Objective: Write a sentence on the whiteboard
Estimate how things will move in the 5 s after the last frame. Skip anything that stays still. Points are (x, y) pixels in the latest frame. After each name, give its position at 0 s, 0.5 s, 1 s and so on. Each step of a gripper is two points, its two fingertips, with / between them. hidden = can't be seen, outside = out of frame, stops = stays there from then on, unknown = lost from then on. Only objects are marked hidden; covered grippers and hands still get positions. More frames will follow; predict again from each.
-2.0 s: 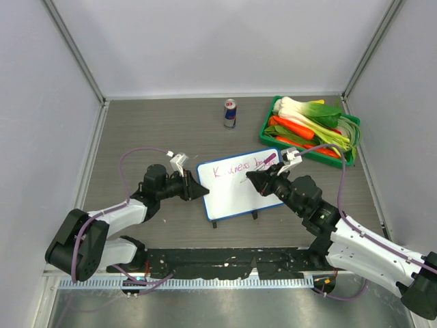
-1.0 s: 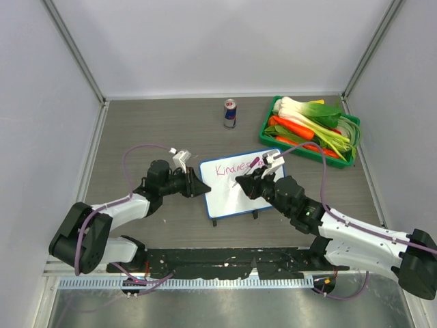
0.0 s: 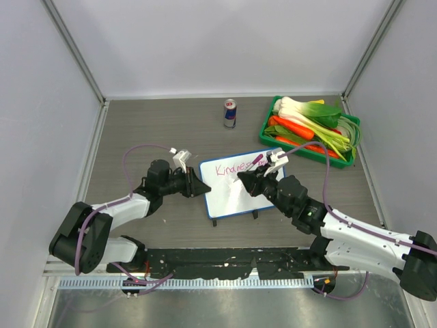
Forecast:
purple-capped marker: (248, 168) (247, 169) (244, 170) (237, 170) (233, 169) (232, 169) (231, 169) (231, 173) (230, 177) (232, 175) (233, 173)
robot's right gripper: (239, 173)/(242, 172) (240, 173)/(242, 172) (236, 176)/(238, 175) (228, 175)/(230, 174) (224, 174)/(226, 173) (225, 171)/(227, 171) (224, 173)/(227, 172) (224, 176)/(226, 175) (224, 182)/(226, 181) (225, 180)/(227, 179) (227, 178)/(229, 177)

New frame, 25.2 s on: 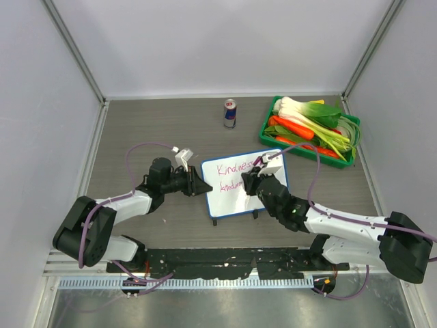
purple-capped marker: (251, 169) (252, 172) (254, 172) (259, 168) (256, 169) (255, 170) (256, 171) (256, 172) (260, 169) stops
robot's right gripper: (244, 174)/(247, 173) (245, 177)/(247, 176) (248, 176)/(251, 176) (252, 172)/(254, 171) (251, 172)/(253, 172) (249, 174)/(252, 173) (251, 175)/(253, 175) (249, 177)/(252, 177) (253, 172)/(255, 172) stops

